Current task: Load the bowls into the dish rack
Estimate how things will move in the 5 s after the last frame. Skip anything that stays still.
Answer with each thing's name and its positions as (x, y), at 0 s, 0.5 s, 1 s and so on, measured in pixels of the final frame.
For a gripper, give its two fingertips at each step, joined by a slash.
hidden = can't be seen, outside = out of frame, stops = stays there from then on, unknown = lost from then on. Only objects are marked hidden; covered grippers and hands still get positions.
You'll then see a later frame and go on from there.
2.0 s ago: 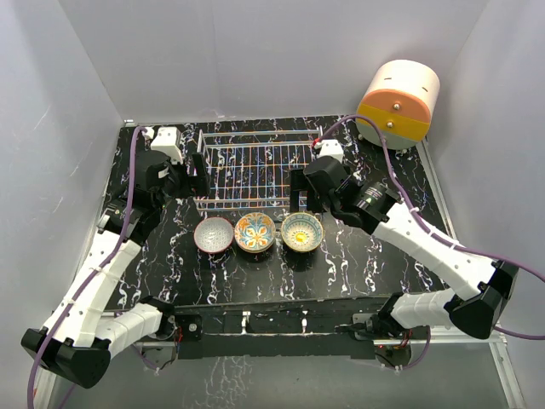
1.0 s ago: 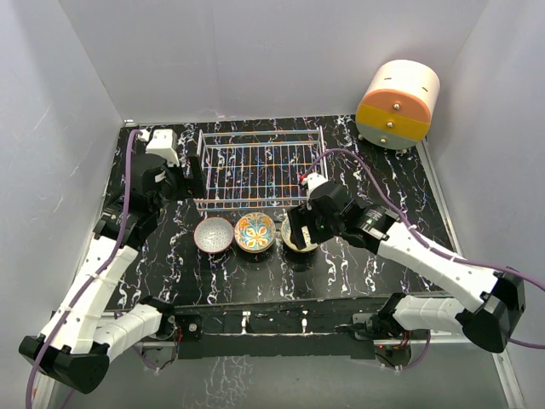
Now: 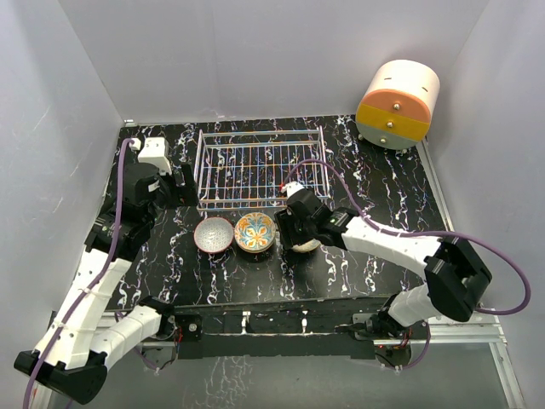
yellow patterned bowl: (301, 232) (301, 232) (301, 231) (300, 228) (298, 220) (284, 206) (249, 181) (219, 160) (215, 156) (218, 156) (224, 156)
robot's left gripper: (161, 185)/(196, 185) (160, 186)/(196, 186) (157, 187)/(192, 187) (156, 189)/(192, 189) (156, 191)/(192, 190) (156, 191)/(192, 191) (147, 184)/(184, 183) (124, 182)/(163, 178) (119, 184)/(159, 179) stops
robot's right gripper: (282, 240)/(296, 233) (283, 240)/(294, 235) (282, 242)/(293, 237) (282, 238)/(287, 236) (281, 227)/(284, 226) (275, 215)/(277, 214) (236, 153)/(238, 153) (218, 155)/(219, 155) (217, 149)/(218, 149) (220, 149)/(221, 150) (225, 149)/(226, 150)

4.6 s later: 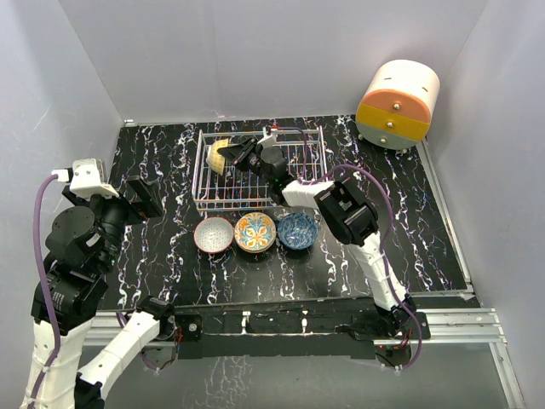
yellow patterned bowl: (218, 156) (227, 156) (235, 156) (236, 158) (238, 158) (238, 158) (238, 158) (235, 158) (228, 158) (221, 158) (221, 158)
robot's left gripper: (118, 185)/(158, 180) (117, 185)/(157, 180) (117, 185)/(157, 180) (117, 185)/(157, 180) (117, 185)/(157, 180) (115, 186)/(156, 181) (117, 188)/(157, 183) (114, 189)/(155, 184) (113, 190)/(154, 185) (110, 192)/(152, 187) (109, 193)/(151, 188)
robot's right gripper: (221, 149)/(222, 150) (227, 149)/(228, 151) (240, 161)/(244, 166) (240, 161)/(250, 171) (242, 158)/(257, 166) (245, 140)/(263, 142) (256, 156)/(274, 156) (249, 152)/(267, 151) (240, 149)/(257, 149) (232, 152)/(249, 152) (240, 150)/(259, 149)

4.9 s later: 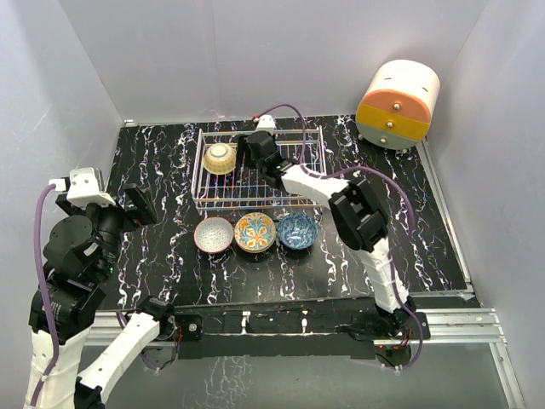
blue and white patterned bowl: (298, 231) (298, 231) (298, 231) hidden hidden (298, 230) (302, 223) (259, 187) (222, 166) (215, 172) (216, 180)
robot's left gripper: (109, 193)/(151, 188) (112, 192)/(153, 187) (117, 191)/(158, 186) (118, 194)/(159, 190) (117, 197)/(158, 192) (117, 198)/(157, 192) (116, 199)/(156, 193) (114, 198)/(154, 192) (104, 197)/(146, 190) (101, 199)/(142, 193) (98, 201)/(140, 193)
robot's right gripper: (239, 154)/(257, 154) (248, 177)/(270, 170) (284, 238)/(304, 228) (280, 248)/(297, 236) (285, 247)/(298, 239) (291, 240)/(294, 239) (286, 234)/(288, 233) (253, 198)/(255, 197) (219, 156)/(220, 157) (215, 163)/(215, 164) (215, 169)/(215, 171)

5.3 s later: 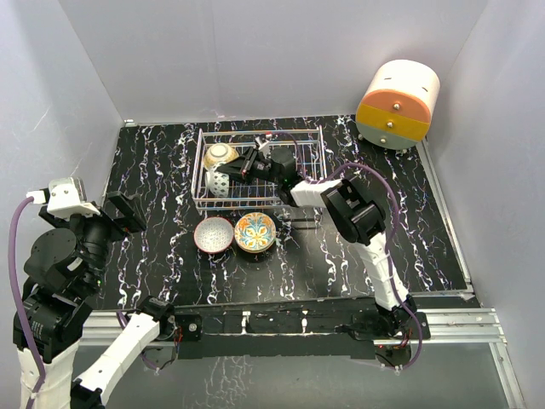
blue and white patterned bowl: (217, 180) (228, 187) (233, 189) (235, 190) (235, 190) (233, 190) (229, 190) (220, 188) stops
robot's left gripper: (98, 201)/(140, 193) (98, 201)/(140, 193) (98, 201)/(140, 193) (99, 201)/(140, 193) (99, 201)/(141, 193) (101, 202)/(142, 194) (98, 203)/(140, 195) (96, 206)/(138, 198) (95, 206)/(137, 198) (95, 206)/(137, 197) (77, 203)/(119, 190)
robot's right gripper: (219, 169)/(220, 170) (235, 171)/(238, 176) (238, 171)/(246, 178) (240, 168)/(255, 173) (249, 158)/(268, 156) (245, 179)/(263, 171) (245, 183)/(264, 175) (234, 185)/(252, 178) (235, 189)/(253, 182) (231, 168)/(250, 157) (200, 252)/(210, 232)

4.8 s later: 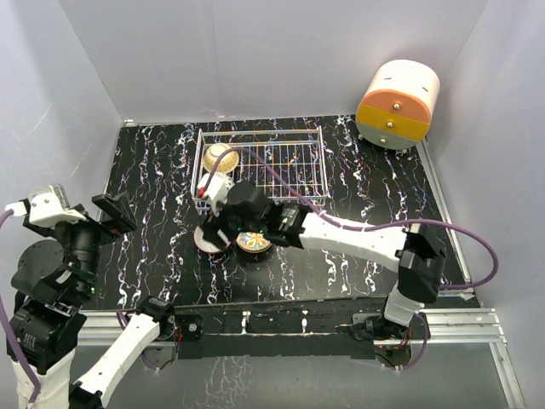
grey bowl with red rim: (214, 234) hidden hidden hidden (209, 207) (227, 177) (238, 171) (241, 171) (246, 170) (251, 169) (256, 170)
robot's left gripper: (84, 203)/(126, 191) (67, 209)/(110, 194) (62, 212)/(104, 196) (60, 213)/(102, 196) (59, 214)/(101, 197) (55, 215)/(97, 198) (47, 219)/(89, 200) (45, 222)/(87, 203) (45, 222)/(87, 203) (48, 220)/(91, 202) (52, 219)/(94, 201)
robot's right gripper: (204, 235)/(216, 216) (203, 262)/(212, 244) (205, 252)/(211, 242) (200, 247)/(201, 244) (193, 223)/(195, 221) (226, 146)/(228, 146) (230, 154)/(231, 155) (238, 154)/(240, 156) (245, 155)/(249, 159) (253, 157)/(259, 162) (257, 158)/(270, 166)

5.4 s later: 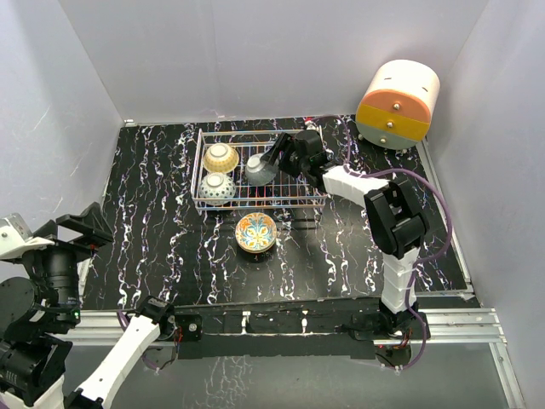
grey bowl with red rim: (261, 170) (266, 173) (268, 174) (266, 171) (262, 165) (258, 159) (256, 156) stops
robot's left gripper: (56, 217)/(98, 200) (59, 216)/(100, 199) (63, 215)/(104, 199) (68, 211)/(109, 195) (65, 211)/(108, 195) (64, 211)/(106, 194) (65, 209)/(108, 192) (83, 199)/(126, 189) (183, 206)/(210, 209) (210, 197)/(233, 200) (258, 224)/(283, 236)
robot's right gripper: (264, 158)/(279, 166) (265, 161)/(288, 169) (262, 159)/(290, 157) (277, 173)/(305, 164) (274, 179)/(300, 169) (265, 168)/(291, 159) (255, 166)/(280, 157) (258, 152)/(286, 144) (315, 151)/(348, 149) (329, 167)/(359, 170) (337, 165)/(367, 170)

